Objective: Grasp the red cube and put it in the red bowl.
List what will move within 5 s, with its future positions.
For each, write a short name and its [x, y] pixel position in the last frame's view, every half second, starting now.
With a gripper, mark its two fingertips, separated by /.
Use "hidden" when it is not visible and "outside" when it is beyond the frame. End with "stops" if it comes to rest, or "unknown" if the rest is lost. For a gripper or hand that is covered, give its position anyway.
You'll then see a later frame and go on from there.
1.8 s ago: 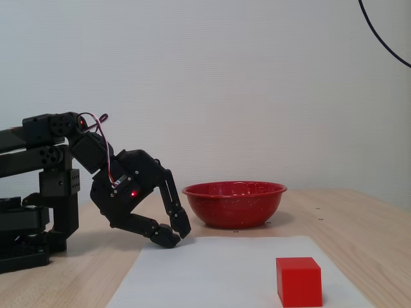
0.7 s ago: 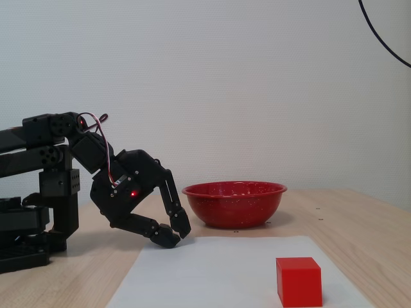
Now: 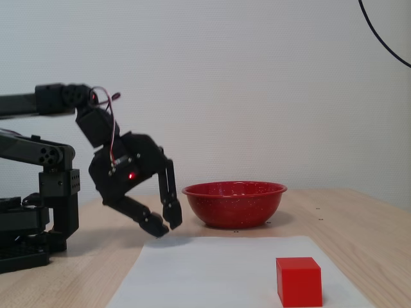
black robot gripper: [165, 234]/[174, 228] [164, 207]/[174, 203] [180, 199]/[190, 195] [195, 191]/[207, 187] [211, 183]/[223, 180] [233, 199]/[247, 196] [242, 224]/[270, 218] [243, 248]/[295, 237] [225, 267]/[322, 244] [226, 280]/[327, 260] [228, 292]/[329, 272]

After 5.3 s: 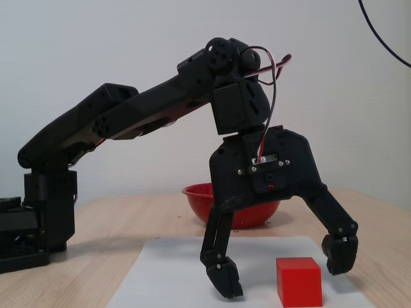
red cube: [299, 282] [299, 282] [296, 282] [289, 281] [273, 268] [239, 231] [225, 184] [228, 156] [221, 151] [216, 147] hidden
black robot gripper: [237, 296]/[335, 274] [243, 298]/[331, 278] [257, 297]/[323, 281] [266, 294]/[314, 284] [251, 280]/[296, 274] [218, 240]/[261, 236] [207, 194]/[244, 187] [214, 167]/[245, 156] [209, 162]/[234, 149] [206, 160]/[225, 146] [207, 168]/[225, 155]

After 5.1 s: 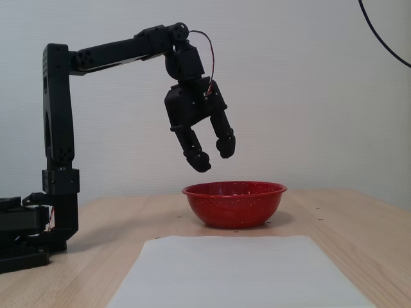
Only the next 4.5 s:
black robot gripper: [207, 169]/[225, 157] [209, 158]/[218, 153] [198, 149]/[205, 145] [182, 160]/[190, 155] [180, 203]/[188, 196] [186, 237]/[194, 230] [181, 240]/[189, 234] [177, 244]/[184, 237] stops

